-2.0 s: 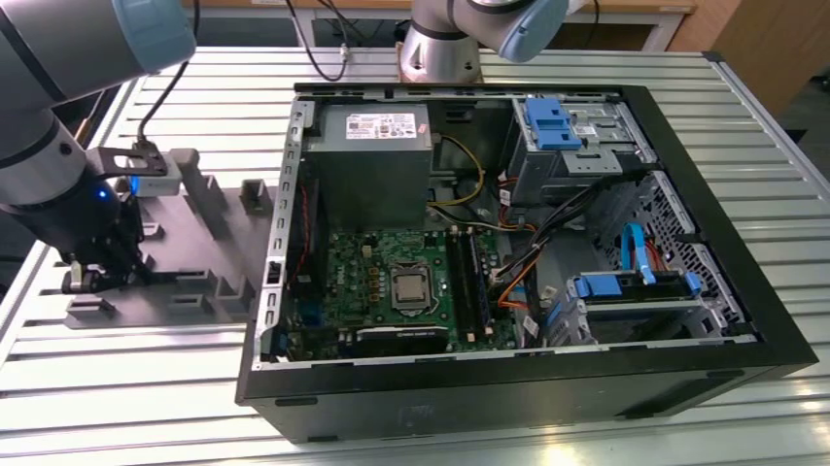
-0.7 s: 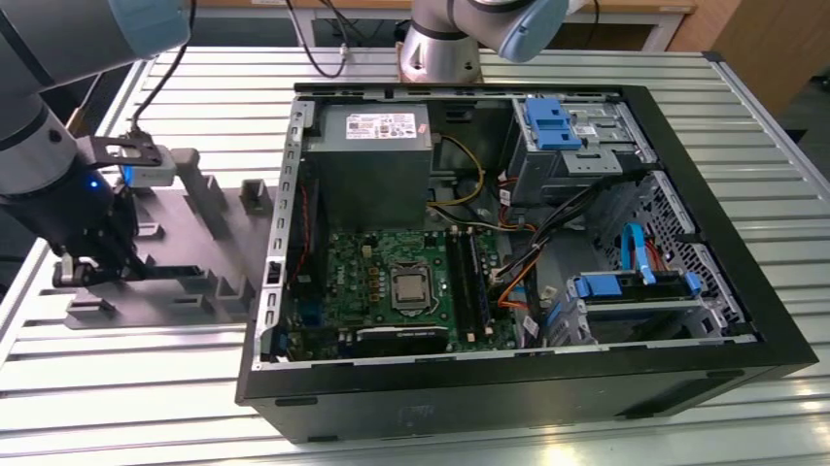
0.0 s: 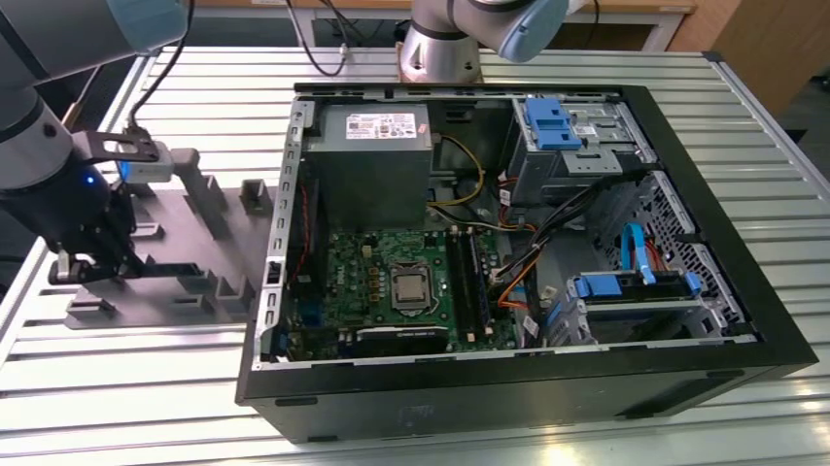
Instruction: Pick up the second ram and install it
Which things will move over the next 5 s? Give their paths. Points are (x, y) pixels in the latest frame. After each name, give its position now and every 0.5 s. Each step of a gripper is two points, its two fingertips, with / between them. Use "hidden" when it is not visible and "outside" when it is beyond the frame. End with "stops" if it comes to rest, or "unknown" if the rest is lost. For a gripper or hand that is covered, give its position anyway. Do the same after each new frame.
RAM stick: (124, 272) (124, 270) (123, 269) (122, 267) (121, 265) (120, 263) (119, 261) (118, 259) stops
gripper: (133, 273)/(132, 276) (132, 271)/(131, 274) (132, 271)/(131, 274) (130, 269)/(129, 272) (129, 267)/(128, 270) (127, 264)/(126, 267) (126, 262)/(125, 265) (125, 260)/(124, 263) stops

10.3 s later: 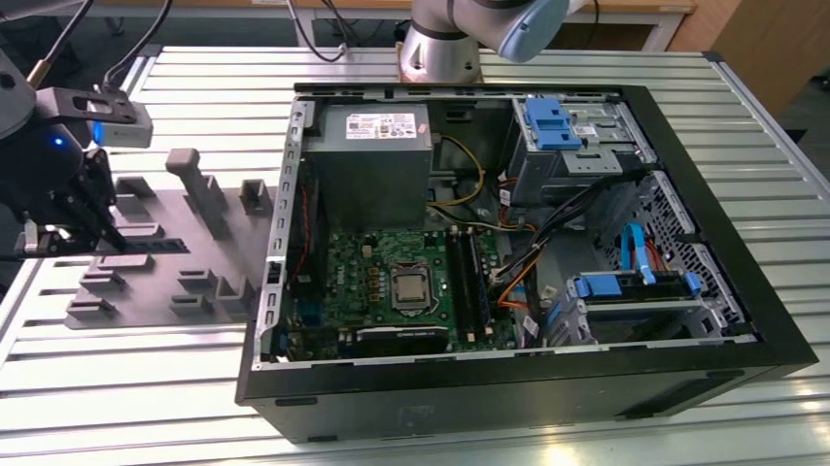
RAM stick: (110, 249) (108, 247) (107, 244) (105, 242) (103, 240) (100, 237) (99, 234) (96, 231) (93, 228) (90, 224) (87, 220)
gripper: (115, 250)/(114, 253) (114, 249)/(113, 252) (112, 247)/(111, 250) (109, 244)/(108, 247) (107, 241)/(105, 244) (104, 239)/(103, 242) (101, 235)/(100, 238) (98, 232)/(96, 235) (95, 229)/(93, 232) (92, 226)/(90, 229) (88, 222)/(87, 225)

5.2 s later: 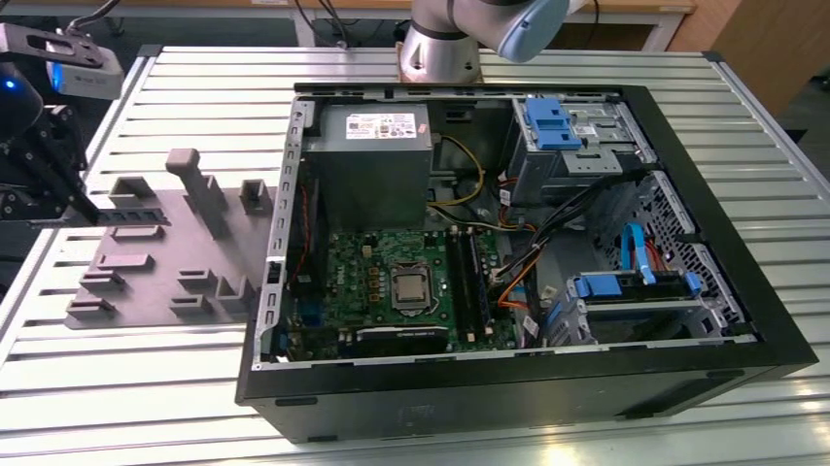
RAM stick: (86, 219) (82, 214) (78, 210) (75, 206) (71, 201) (67, 196) (62, 192) (57, 186) (53, 180) (48, 174) (44, 170)
gripper: (87, 221)/(86, 224) (84, 217)/(82, 221) (80, 214)/(78, 217) (76, 209)/(74, 213) (71, 204)/(69, 207) (66, 199)/(64, 202) (61, 193)/(59, 197) (54, 186)/(52, 190) (46, 178)/(44, 181) stops

